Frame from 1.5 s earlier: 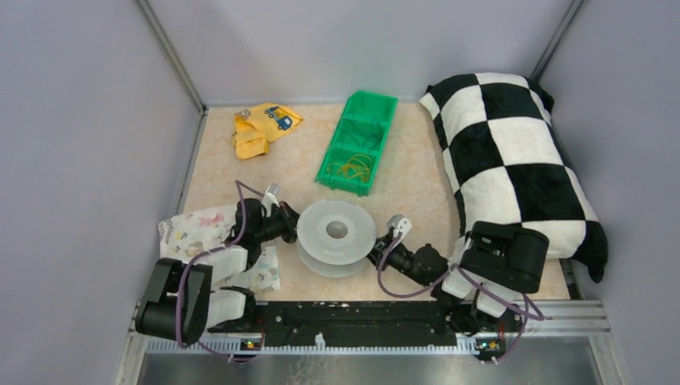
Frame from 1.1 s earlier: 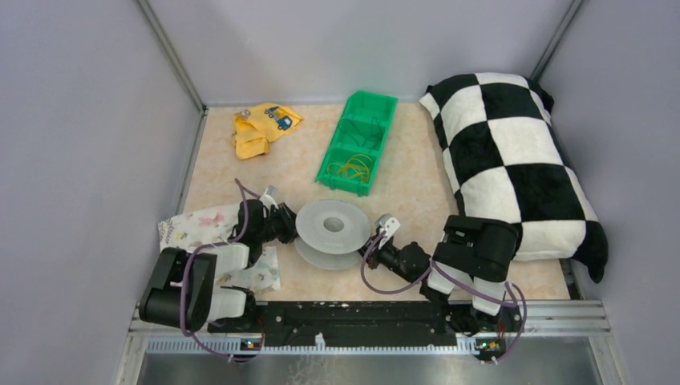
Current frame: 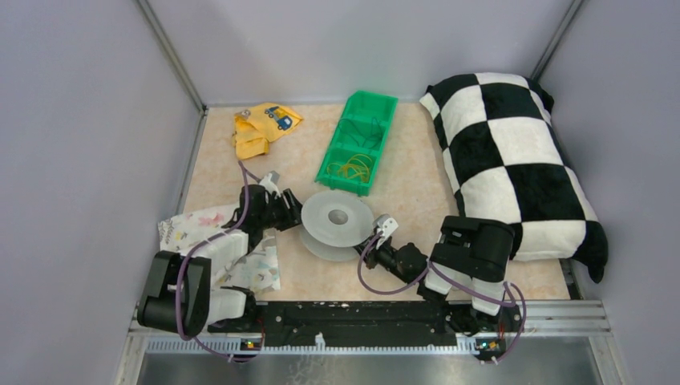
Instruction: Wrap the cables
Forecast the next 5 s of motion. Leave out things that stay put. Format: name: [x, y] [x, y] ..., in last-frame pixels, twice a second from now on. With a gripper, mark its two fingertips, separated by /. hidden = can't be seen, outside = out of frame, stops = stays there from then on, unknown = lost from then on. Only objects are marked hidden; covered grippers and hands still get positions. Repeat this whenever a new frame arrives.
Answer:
robot's left gripper: [303, 218]/[314, 213] [290, 214]/[302, 208] [290, 213]/[302, 207] [290, 212]/[302, 205] [289, 207]/[301, 202] [286, 204]/[299, 199] [284, 204]/[297, 199] [283, 205]/[296, 200] [283, 205]/[296, 200] [284, 205]/[297, 200] [292, 210]/[304, 205]
robot's right gripper: [351, 240]/[351, 240] [351, 241]/[351, 241] [349, 244]/[355, 239] [355, 249]/[368, 237] [366, 234]/[381, 224] [374, 230]/[386, 226] [367, 238]/[376, 234] [366, 236]/[370, 234] [367, 233]/[367, 233] [365, 223]/[365, 223] [365, 218]/[365, 218]

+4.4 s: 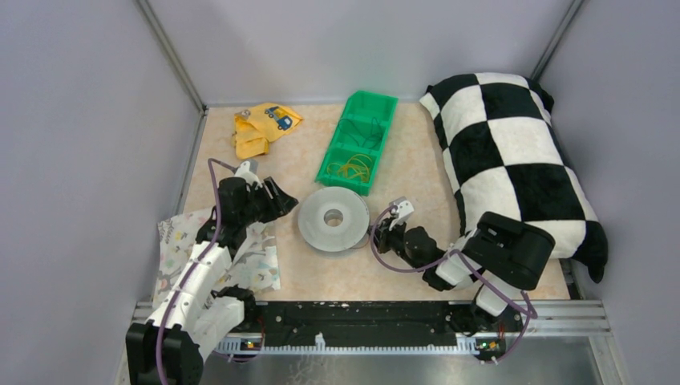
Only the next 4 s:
robot's left gripper: [283, 205]/[296, 200] [287, 206]/[300, 202] [296, 211]/[308, 208] [301, 213]/[312, 209] [304, 215]/[315, 211] [304, 215]/[315, 212] [305, 215]/[315, 212] [296, 191]/[308, 190] [265, 184]/[288, 183]
robot's right gripper: [367, 226]/[367, 226] [364, 220]/[364, 220] [367, 223]/[367, 223] [361, 217]/[361, 217] [356, 212]/[356, 212] [356, 213]/[362, 210] [369, 213]/[381, 209] [388, 178]/[411, 175] [429, 191]/[463, 195]

